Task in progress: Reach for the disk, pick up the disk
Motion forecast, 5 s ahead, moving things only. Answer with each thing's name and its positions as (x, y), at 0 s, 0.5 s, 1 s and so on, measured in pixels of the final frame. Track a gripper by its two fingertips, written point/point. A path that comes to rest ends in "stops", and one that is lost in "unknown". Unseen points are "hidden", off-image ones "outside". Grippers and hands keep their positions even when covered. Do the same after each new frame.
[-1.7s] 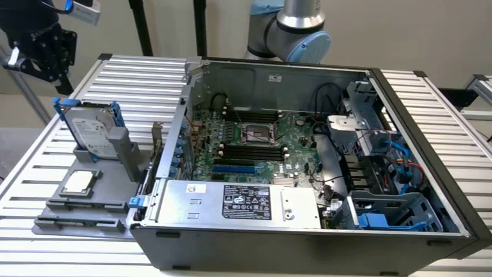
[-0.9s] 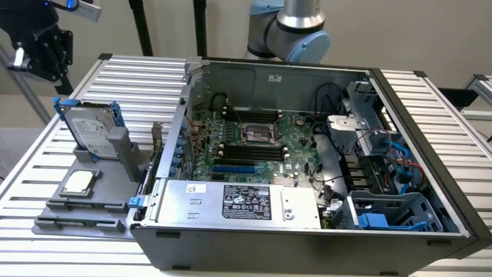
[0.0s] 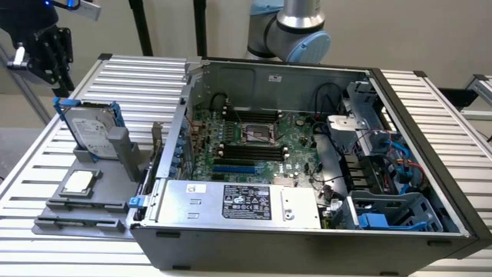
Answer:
gripper: (68, 90)/(65, 95) (70, 87)/(62, 98) (73, 87)/(62, 101) (75, 91)/(65, 106) (77, 96)/(66, 111) (78, 99)/(68, 114) (80, 102)/(70, 117) (80, 103)/(71, 118) (81, 105)/(71, 120) stops

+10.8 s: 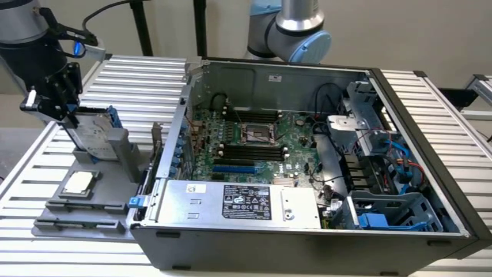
hard disk in blue caddy: (93, 134) (93, 134) (93, 134) (94, 134) (94, 134) (94, 133) (94, 132) (92, 126) (89, 117) (86, 109) (85, 99)
gripper: (79, 118)/(73, 126) (79, 118)/(73, 126) (79, 118)/(73, 126) (80, 118)/(75, 126) (80, 117)/(75, 126) (80, 117)/(75, 126) (80, 116)/(75, 125) (76, 110)/(70, 118) (72, 100)/(66, 109) (67, 90)/(61, 99) (64, 80)/(58, 88)

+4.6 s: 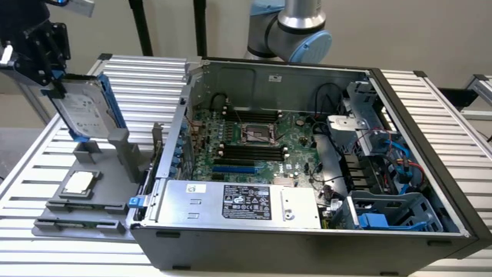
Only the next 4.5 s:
hard disk in blue caddy: (85, 107) (85, 97) (87, 87) (90, 76) (97, 66) (105, 57) (117, 55) (130, 52) (142, 50) (154, 47)
gripper: (67, 88)/(60, 97) (64, 78)/(57, 86) (64, 66)/(57, 74) (67, 54)/(60, 62) (74, 42)/(67, 51) (84, 33)/(78, 41) (96, 25)/(90, 33) (107, 19)/(101, 27) (118, 17)/(113, 25) (133, 19)/(128, 28)

